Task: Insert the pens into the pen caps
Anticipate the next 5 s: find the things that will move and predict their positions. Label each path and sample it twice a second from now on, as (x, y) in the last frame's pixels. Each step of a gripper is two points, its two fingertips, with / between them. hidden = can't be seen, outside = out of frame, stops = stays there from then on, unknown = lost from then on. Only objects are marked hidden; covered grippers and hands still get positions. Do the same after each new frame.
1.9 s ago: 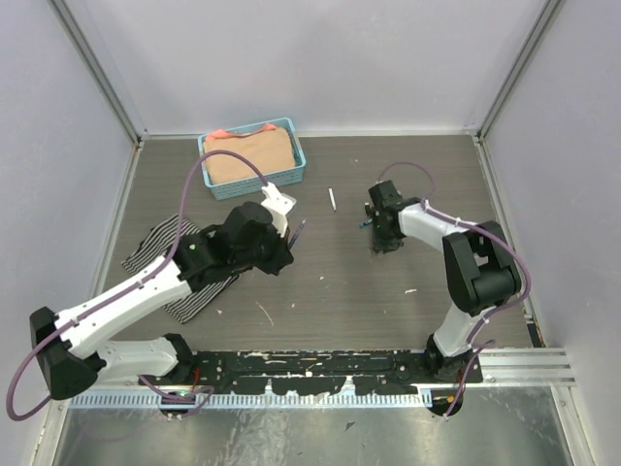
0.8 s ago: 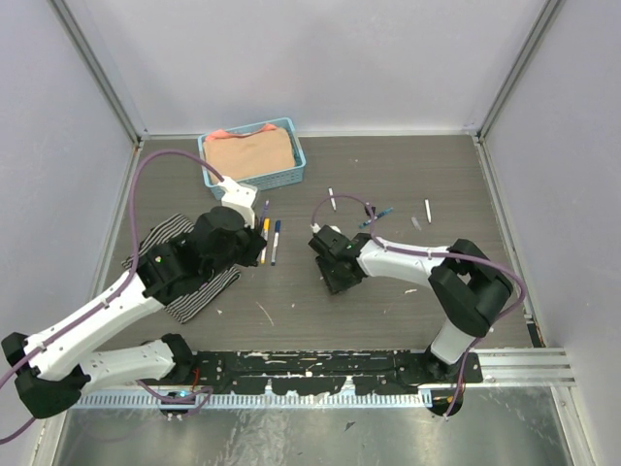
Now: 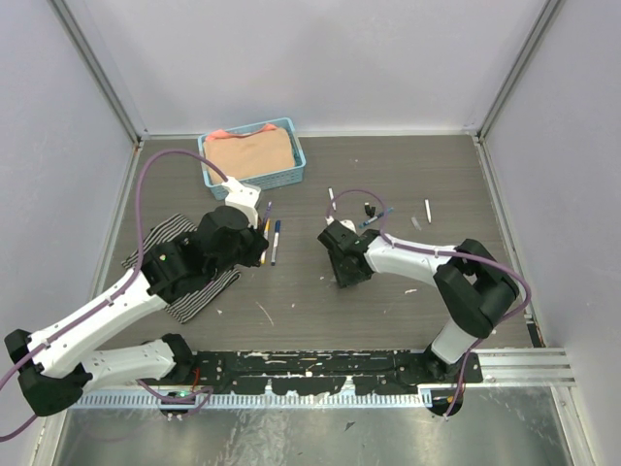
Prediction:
purple pen: (265, 221) (265, 221) (265, 221) (264, 221) (262, 220) (262, 220) (262, 220) (263, 220) (265, 221) (275, 225) (300, 234)
clear pen cap: (335, 279) (336, 276) (336, 276) (335, 277) (335, 279) (336, 280) (342, 279) (347, 279) (351, 280) (357, 271) (363, 239)
robot's left gripper: (264, 241)/(264, 241) (264, 241)/(264, 241) (264, 241)/(264, 241) (263, 241)/(263, 241) (261, 240)/(261, 240) (261, 240)/(261, 240) (261, 240)/(261, 240) (262, 240)/(262, 240) (263, 241)/(263, 241) (267, 241)/(267, 241) (292, 249)/(292, 249)
robot's right gripper: (346, 284)/(357, 280) (345, 272)/(356, 269) (344, 260)/(356, 260) (330, 270)/(343, 272) (329, 270)/(342, 272) (332, 271)/(341, 272) (339, 269)/(345, 271) (346, 274)/(354, 275) (349, 273)/(355, 274) (356, 271)/(361, 272) (351, 229)/(355, 230)

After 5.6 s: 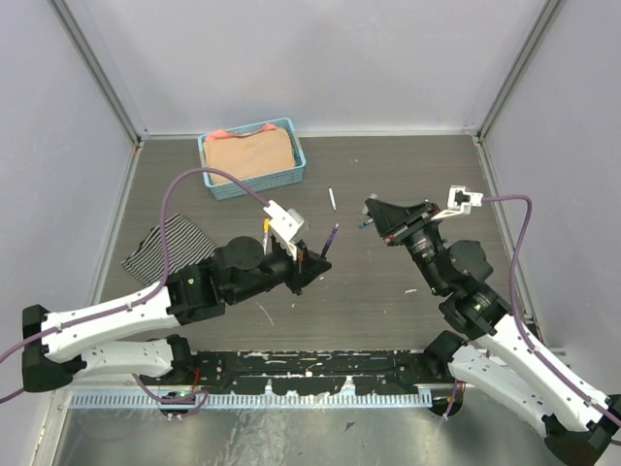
purple pen: (328, 245) (334, 244) (338, 244) (342, 244) stops
clear pen cap: (370, 203) (367, 204) (362, 206) (358, 208) stops
robot's left gripper: (328, 262)/(328, 262) (341, 264)/(341, 264) stops
robot's right gripper: (368, 199)/(371, 199) (366, 197)/(369, 197) (361, 200)/(364, 199) (356, 205)/(359, 204) stops

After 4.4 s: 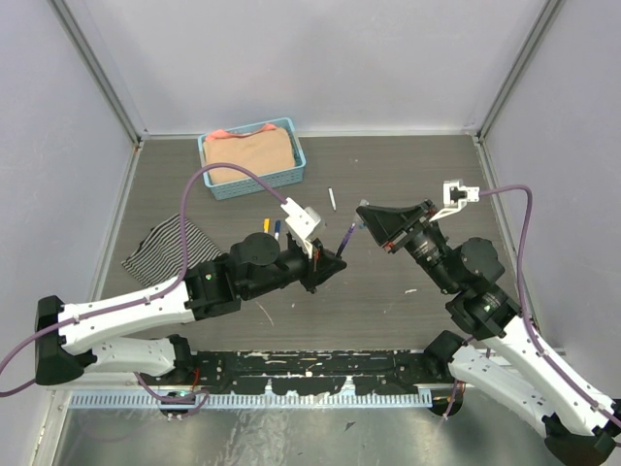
purple pen: (343, 244) (343, 244) (343, 244) (343, 243) (343, 242) (344, 240) (345, 238) (346, 236) (344, 229) stops
robot's left gripper: (344, 261)/(344, 261) (344, 261)/(344, 261) (344, 261)/(344, 261) (343, 261)/(343, 261) (343, 259)/(343, 259) (344, 257)/(344, 257) (346, 254)/(346, 254) (347, 250)/(347, 250) stops
robot's right gripper: (358, 206)/(361, 205) (357, 206)/(360, 205) (357, 207)/(360, 206) (354, 209)/(358, 207) (354, 209)/(357, 208) (352, 210)/(356, 209) (353, 210)/(356, 209) (354, 208)/(357, 207) (353, 214)/(366, 209) (364, 194)/(380, 188) (346, 194)/(360, 191)

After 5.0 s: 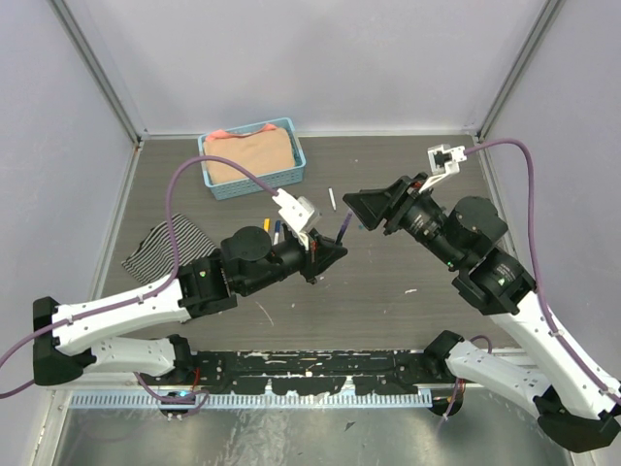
purple pen: (342, 231) (342, 232) (341, 233) (339, 234) (339, 235) (335, 240) (317, 249) hidden hidden hidden hidden
clear pen cap: (350, 208) (350, 208) (351, 210) (352, 212) (354, 213) (349, 217) (328, 227) hidden hidden hidden hidden
robot's left gripper: (344, 247)/(344, 247) (344, 248)/(344, 248) (342, 245)/(342, 245) (341, 239)/(341, 239) (334, 252)/(334, 252) (340, 247)/(340, 247) (310, 266)/(310, 266) (294, 255)/(294, 255) (295, 251)/(295, 251) (291, 249)/(291, 249) (289, 251)/(289, 251)
robot's right gripper: (346, 194)/(359, 191) (347, 195)/(352, 194) (344, 192)/(347, 192) (344, 192)/(347, 192) (343, 208)/(347, 209) (343, 197)/(354, 196) (334, 167)/(370, 165) (350, 190)/(376, 196) (365, 219)/(389, 222) (371, 238)/(396, 243) (371, 239)/(395, 244)

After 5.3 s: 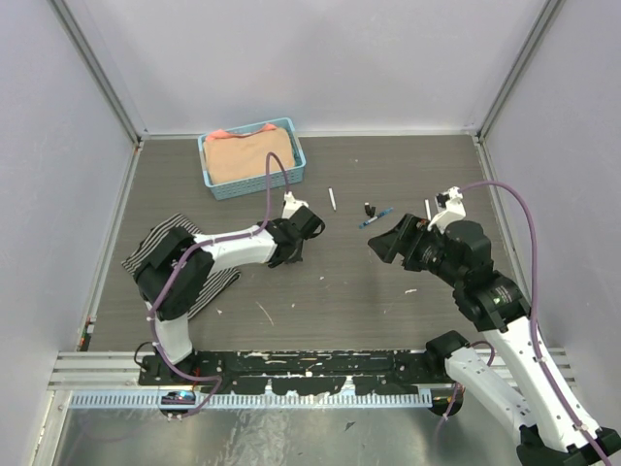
light blue pen: (376, 217) (376, 217) (376, 217) (376, 217) (376, 217) (376, 217) (377, 220) (378, 225) (380, 230) (375, 243) (362, 247)
robot's left gripper: (287, 253)/(288, 253) (283, 251)/(291, 252) (283, 246)/(294, 248) (284, 222)/(298, 225) (251, 230)/(267, 237) (246, 243)/(261, 251) (246, 243)/(261, 251) (245, 243)/(261, 251) (246, 244)/(263, 252) (266, 253)/(284, 258) (299, 254)/(317, 260)
robot's right gripper: (370, 240)/(395, 245) (370, 240)/(394, 246) (373, 241)/(399, 247) (378, 238)/(403, 245) (383, 213)/(398, 219) (383, 204)/(396, 210) (382, 208)/(392, 212) (382, 212)/(388, 214) (383, 218)/(386, 219) (380, 242)/(383, 243) (364, 233)/(367, 235)

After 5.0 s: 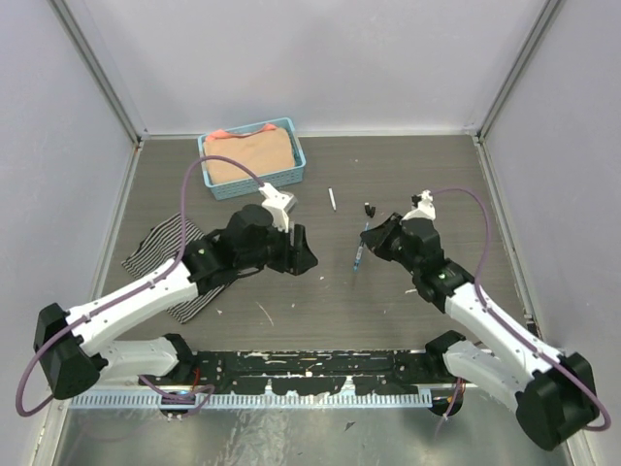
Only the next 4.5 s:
light blue pen: (362, 247) (361, 241) (362, 239) (361, 239) (359, 241) (328, 226) (296, 233) (290, 241) stops
robot's left gripper: (298, 254)/(317, 260) (330, 257)/(347, 265) (344, 253)/(360, 260) (352, 254)/(361, 258) (357, 256)/(357, 256) (326, 242)/(326, 242) (290, 249)/(290, 249) (282, 257)/(282, 257) stops
robot's right gripper: (364, 234)/(367, 235) (363, 227)/(365, 228) (364, 227)/(366, 228) (363, 228)/(365, 229) (362, 229)/(364, 230) (366, 214)/(382, 217) (377, 216)/(396, 218) (410, 220)/(431, 227) (411, 217)/(425, 221) (411, 221)/(424, 223)

